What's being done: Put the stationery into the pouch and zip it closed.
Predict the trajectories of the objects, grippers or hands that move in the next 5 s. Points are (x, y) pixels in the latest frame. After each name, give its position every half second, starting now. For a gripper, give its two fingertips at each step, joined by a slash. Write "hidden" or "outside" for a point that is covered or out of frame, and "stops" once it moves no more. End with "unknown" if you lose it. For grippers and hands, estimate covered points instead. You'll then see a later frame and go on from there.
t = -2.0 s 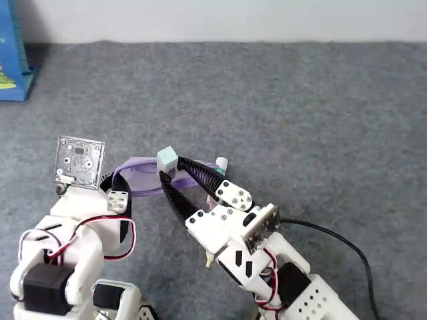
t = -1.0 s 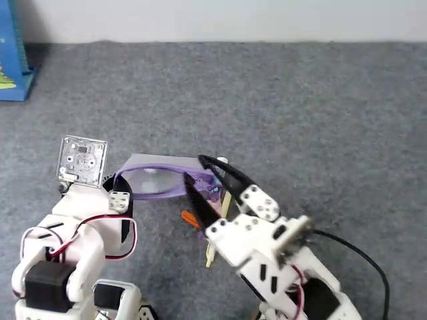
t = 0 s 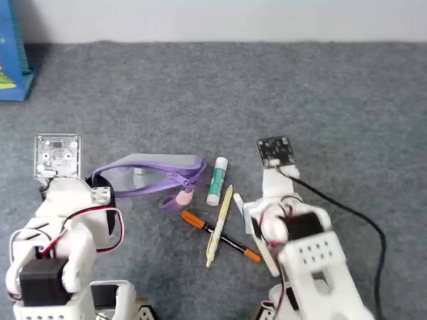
purple-trimmed mesh zipper pouch: (151, 175) (151, 174) (151, 174) (154, 174) (157, 174) (161, 174) (164, 173) (165, 174) (165, 173) (158, 171) (144, 170)
white and beige pen: (256, 235) (256, 235) (254, 237) (249, 226) (245, 215) (233, 202) (204, 179) (173, 157) (159, 158) hidden (116, 173)
left gripper: (92, 175)/(98, 175) (92, 175)/(98, 175) (92, 175)/(98, 175) (97, 175)/(102, 175) (101, 175)/(107, 175) (107, 174)/(113, 175) (112, 174)/(118, 175) (112, 174)/(118, 175) (113, 175)/(118, 175) (104, 176)/(109, 176) (84, 177)/(90, 177)
right gripper: (246, 207)/(268, 199) (234, 200)/(256, 193) (239, 201)/(250, 198) (235, 192)/(247, 187) (232, 182)/(245, 176) (223, 178)/(239, 169) (199, 166)/(218, 152) (166, 147)/(183, 135) (161, 153)/(181, 139) (197, 161)/(225, 145) (232, 172)/(260, 165)

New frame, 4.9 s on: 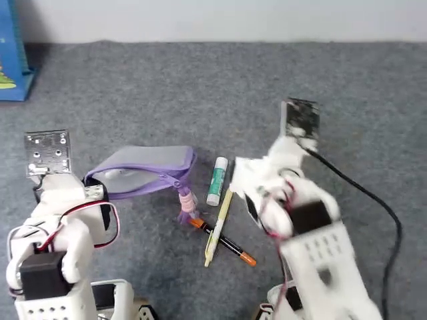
purple-trimmed mesh zipper pouch: (144, 170) (143, 170) (143, 170) (143, 170) (145, 170) (150, 169) (153, 169) stops
white and beige pen: (116, 173) (115, 173) (115, 173) (115, 173) (117, 173) (122, 171) (125, 171) stops
green and white glue stick: (218, 181) (218, 181) (218, 181) (223, 183) (229, 186) (231, 186) (232, 184) (200, 181) (169, 171) (158, 155) (151, 159)
pale yellow pen: (218, 226) (218, 226) (218, 226) (222, 227) (228, 229) (231, 230) stops
left gripper: (84, 177)/(90, 177) (82, 177)/(88, 177) (82, 177)/(88, 177) (82, 177)/(88, 177) (86, 177)/(92, 177) (96, 175)/(101, 175) (101, 173)/(107, 173) stops
right gripper: (235, 175)/(264, 167) (220, 162)/(246, 158) (207, 165)/(230, 165) (219, 167)/(234, 169) (223, 169)/(239, 169) (220, 165)/(241, 162) (219, 163)/(244, 155) (187, 168)/(211, 155) (157, 162)/(181, 146) (146, 147)/(169, 133) (149, 154)/(169, 136)

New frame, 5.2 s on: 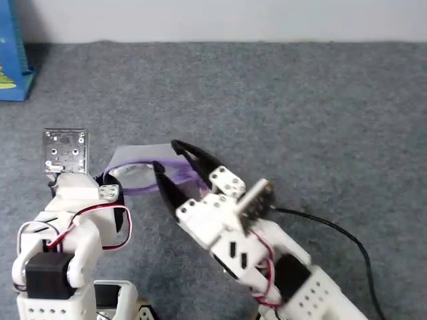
purple-trimmed mesh zipper pouch: (153, 167) (145, 167) (139, 167) (139, 167) (139, 167) (140, 167) (143, 166) stops
white and beige pen: (125, 170) (118, 170) (113, 171) (113, 171) (113, 171) (114, 170) (119, 169) stops
green and white glue stick: (148, 167) (143, 167) (139, 168) (139, 168) (139, 168) (140, 168) stops
pale yellow pen: (233, 231) (233, 231) (233, 231) (233, 231) (236, 229) (236, 225) (219, 202) (180, 165) (156, 154) (151, 158) (148, 168)
left gripper: (102, 173)/(107, 173) (91, 173)/(96, 173) (83, 173)/(89, 173) (83, 173)/(89, 173) (83, 173)/(89, 173) (85, 173)/(91, 173) (93, 171)/(99, 172) stops
right gripper: (154, 161)/(173, 141) (217, 182)/(236, 173) (236, 195)/(258, 192) (233, 196)/(252, 196) (234, 193)/(248, 192) (232, 185)/(242, 183) (207, 162)/(220, 157) (170, 133)/(184, 124) (147, 136)/(161, 124) (143, 151)/(154, 140) (150, 167)/(158, 158)

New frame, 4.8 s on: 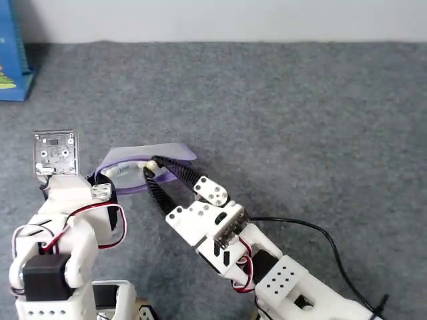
purple-trimmed mesh zipper pouch: (144, 167) (145, 167) (136, 166) (127, 165) (122, 165) (122, 165) (122, 165) (122, 165) (125, 164) (133, 163) (139, 161)
white and beige pen: (119, 171) (119, 170) (112, 170) (104, 170) (99, 170) (99, 170) (99, 170) (99, 170) (102, 169) (107, 168) (111, 167)
green and white glue stick: (143, 170) (143, 171) (133, 169) (123, 167) (117, 165) (117, 165) (117, 165) (117, 165) (120, 165) (128, 164) (133, 163)
pale yellow pen: (149, 167) (145, 170) (137, 168) (128, 166) (123, 165) (123, 165) (123, 165) (123, 165) (127, 165) (135, 164) (142, 163)
orange and black marker: hidden hidden hidden hidden (221, 236) (229, 235) (248, 235) (252, 236) (253, 233) (248, 226) (236, 217)
left gripper: (93, 173)/(99, 173) (94, 173)/(99, 173) (84, 172)/(90, 172) (74, 171)/(80, 171) (68, 171)/(74, 171) (68, 172)/(74, 172) (68, 172)/(74, 172) (68, 172)/(74, 172) (72, 171)/(78, 171) (82, 170)/(87, 170) (90, 168)/(95, 168)
right gripper: (145, 167)/(153, 157) (157, 167)/(165, 158) (173, 190)/(185, 179) (190, 213)/(204, 201) (200, 223)/(214, 212) (207, 214)/(218, 208) (233, 211)/(245, 206) (233, 211)/(248, 204) (232, 208)/(248, 200) (230, 199)/(243, 192) (220, 189)/(232, 183)

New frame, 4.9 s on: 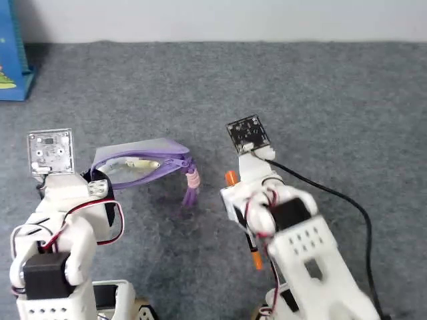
purple-trimmed mesh zipper pouch: (139, 161) (139, 161) (140, 161) (140, 161) (140, 161) (140, 161) (152, 181) (149, 185) stops
green and white glue stick: (133, 163) (133, 163) (134, 162) (134, 162) (133, 162) (133, 161) (149, 203) (151, 215) stops
pale yellow pen: (142, 163) (142, 163) (143, 162) (143, 162) (142, 161) (143, 161) (145, 199) (143, 210) stops
orange and black marker: (244, 221) (205, 203) (175, 167) (152, 155) (144, 162) (138, 167) (146, 195) (141, 203) stops
left gripper: (89, 169)/(95, 169) (90, 167)/(95, 167) (91, 168)/(96, 168) (91, 168)/(96, 168) (91, 168)/(96, 168) (91, 165)/(97, 165) (101, 149)/(107, 150) (95, 144)/(102, 144) (91, 143)/(98, 143) stops
right gripper: (228, 192)/(240, 187) (187, 175)/(204, 169) (165, 151)/(191, 139) (144, 140)/(166, 129) (137, 145)/(157, 131) (190, 157)/(202, 149) (217, 187)/(223, 183) (213, 199)/(233, 188) (202, 201)/(228, 186) (189, 194)/(213, 179) (195, 181)/(220, 169)

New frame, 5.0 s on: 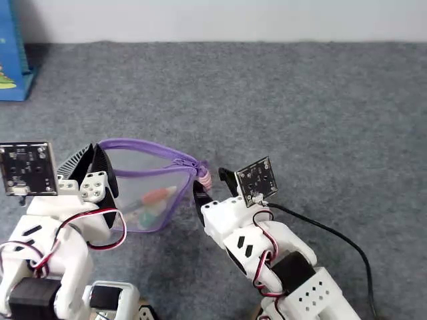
purple-trimmed mesh zipper pouch: (147, 184) (147, 184) (147, 183) (185, 187) (187, 189) (192, 188) (207, 181) (206, 179) (207, 179) (211, 181) (221, 187)
light blue and white eraser: hidden hidden hidden hidden hidden hidden (160, 175) (168, 178) (169, 178) (169, 179) (183, 185)
white and beige pen: hidden hidden hidden hidden hidden (185, 199) (189, 197) (189, 198) (191, 198) (193, 200) (199, 206)
green and white glue stick: (150, 215) (150, 215) (151, 215) (162, 218) (162, 217) (169, 221) (172, 216) (173, 218) (175, 218) (179, 219) hidden
pale yellow pen: (141, 211) (141, 211) (143, 211) (169, 209) (173, 211) (183, 209) (184, 203) (183, 205) (185, 206) (188, 208) (192, 214)
orange and black marker: (138, 204) (138, 204) (139, 203) (170, 203) (170, 203) (173, 202) (184, 191) (183, 193) (185, 193) (187, 195) (193, 203)
left gripper: (91, 143)/(97, 143) (91, 144)/(97, 144) (94, 139)/(101, 139) (162, 136)/(215, 152) (172, 132)/(224, 151) (171, 122)/(224, 134) (113, 154)/(175, 165) (147, 187)/(198, 215) (179, 199)/(218, 241) (206, 201)/(241, 245) (207, 198)/(238, 234)
right gripper: (195, 181)/(220, 169) (193, 179)/(207, 172) (204, 186)/(220, 180) (221, 204)/(238, 199) (216, 210)/(234, 205) (222, 215)/(240, 210) (225, 212)/(244, 207) (235, 206)/(254, 199) (236, 207)/(253, 198) (236, 212)/(252, 201) (246, 221)/(260, 209)

